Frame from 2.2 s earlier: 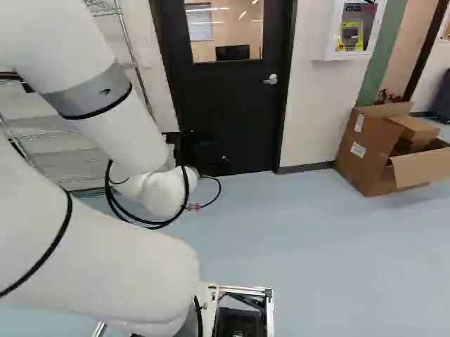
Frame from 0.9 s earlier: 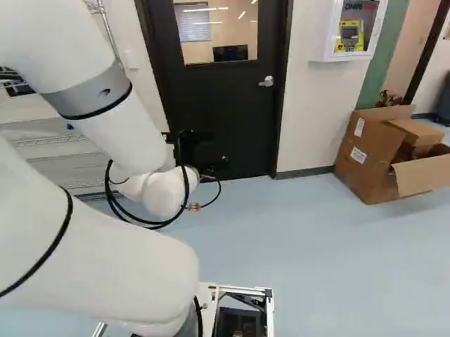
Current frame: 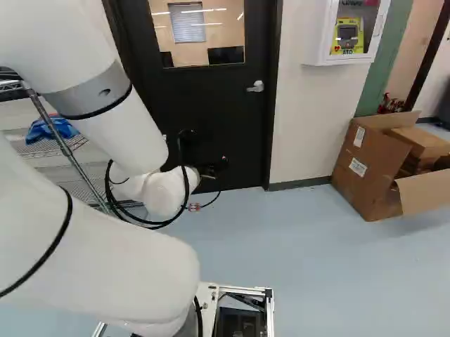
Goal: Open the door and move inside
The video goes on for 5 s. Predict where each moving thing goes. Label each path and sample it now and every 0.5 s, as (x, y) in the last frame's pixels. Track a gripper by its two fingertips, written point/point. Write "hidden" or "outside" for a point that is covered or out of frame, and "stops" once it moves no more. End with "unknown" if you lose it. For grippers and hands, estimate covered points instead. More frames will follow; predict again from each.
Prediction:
black door with window and lever handle: (200, 84) (194, 86) (194, 89) (192, 91) (185, 94) (176, 97) (169, 100) stops
black robot gripper: (211, 152)/(221, 152) (211, 152)/(221, 152) (211, 152)/(221, 152) (211, 152)/(221, 152) (211, 152)/(221, 152) (211, 152)/(221, 152) (211, 152)/(221, 152) (213, 146)/(223, 147) (216, 137)/(225, 138) (218, 128)/(227, 129) (219, 120)/(228, 120)

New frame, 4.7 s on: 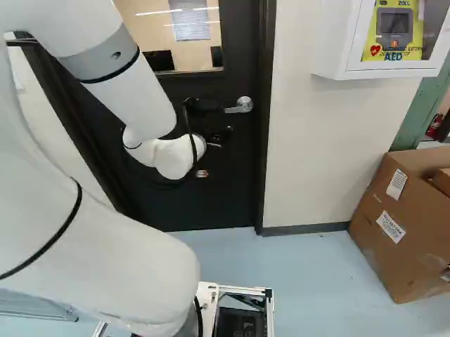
black robot gripper: (219, 125)/(228, 126) (219, 116)/(228, 117) (221, 107)/(230, 108) (222, 101)/(231, 101) (223, 96)/(231, 97) (224, 100)/(232, 101) (225, 107)/(233, 108) (227, 114)/(235, 114) (229, 120)/(236, 121) (229, 123)/(236, 124) (230, 123)/(238, 124)

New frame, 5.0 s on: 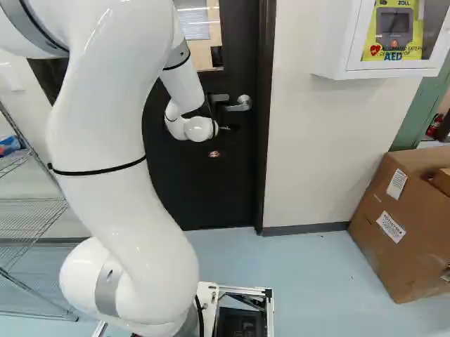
black door with window and lever handle: (167, 100) (167, 100) (167, 99) (166, 97) (165, 97) (164, 96) (164, 96) (163, 96) (161, 95) stops
black robot gripper: (230, 123)/(238, 124) (233, 121)/(240, 124) (237, 120)/(244, 122) (239, 117)/(245, 119) (239, 114)/(245, 116) (237, 114)/(243, 116) (227, 113)/(234, 114) (218, 112)/(225, 113) (214, 111)/(220, 112) stops

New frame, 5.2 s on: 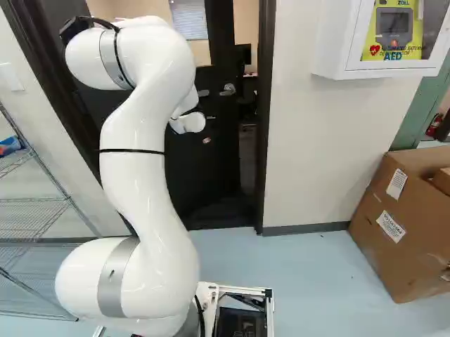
black robot gripper: (213, 112)/(219, 112) (213, 113)/(219, 114) (213, 116)/(220, 117) (213, 118)/(220, 119) (213, 120)/(221, 121) (212, 122)/(220, 123) (210, 125)/(219, 126) stops

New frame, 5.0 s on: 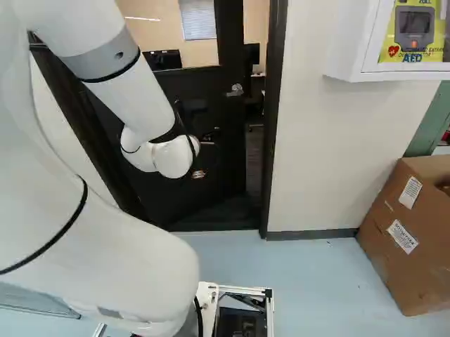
black door with window and lever handle: (162, 95) (166, 97) (169, 98) (173, 100) (174, 103) (175, 106) stops
black robot gripper: (208, 126)/(217, 127) (208, 126)/(217, 127) (208, 126)/(217, 127) (208, 126)/(217, 127) (208, 126)/(217, 127) (208, 126)/(217, 127) (209, 127)/(218, 128) (212, 128)/(221, 129) (214, 129)/(223, 130) (217, 132)/(225, 134) (218, 135)/(226, 137)

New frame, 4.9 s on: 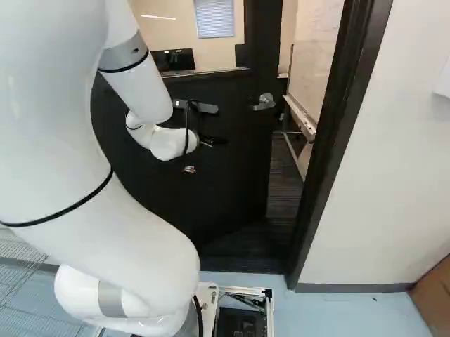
black door with window and lever handle: (176, 109) (176, 109) (171, 108) (167, 106) (163, 105) (158, 104) (154, 103) (149, 102) (144, 100) (137, 99) (133, 98)
black robot gripper: (219, 134)/(226, 137) (217, 136)/(225, 140) (214, 135)/(221, 138) (211, 133)/(218, 137) (206, 131)/(214, 134) (202, 128)/(209, 131) (197, 127)/(204, 130) (193, 126)/(199, 128) (186, 124)/(192, 125) (179, 121)/(185, 121) (174, 119)/(181, 120)

